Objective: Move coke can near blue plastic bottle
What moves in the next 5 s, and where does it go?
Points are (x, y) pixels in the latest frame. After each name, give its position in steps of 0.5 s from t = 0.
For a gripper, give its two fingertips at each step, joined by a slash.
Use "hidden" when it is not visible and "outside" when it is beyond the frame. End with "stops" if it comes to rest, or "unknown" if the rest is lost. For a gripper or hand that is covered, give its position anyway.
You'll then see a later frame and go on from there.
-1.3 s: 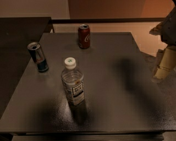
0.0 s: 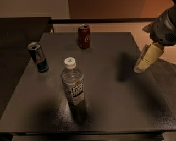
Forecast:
red coke can: (84, 37) (84, 37) (84, 37) (84, 37) (84, 37) (84, 37) (84, 37) (84, 37) (86, 35) (88, 37) (91, 39)
robot gripper with beige fingers: (137, 70)/(144, 29) (123, 62)/(133, 28) (109, 54)/(122, 26) (98, 48)/(112, 25) (89, 43)/(103, 23) (84, 41)/(98, 22) (79, 40)/(93, 22) (78, 37)/(86, 27) (81, 35)/(84, 28) (84, 37)/(87, 28) (87, 39)/(90, 28)

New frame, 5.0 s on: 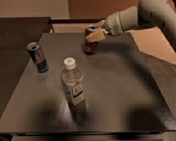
red coke can: (91, 39) (94, 46) (97, 54) (100, 62) (102, 68) (102, 71) (102, 72) (100, 75) (97, 79) (96, 81) (95, 80)
robot gripper with beige fingers: (87, 39)/(90, 28) (91, 47)/(92, 34) (94, 56)/(95, 42) (99, 65)/(98, 48) (101, 71)/(98, 53) (101, 75)/(98, 57) (101, 76)/(97, 57) (99, 80)/(95, 61) (96, 84)/(91, 65) (95, 86)/(90, 67) (94, 85)/(89, 66)

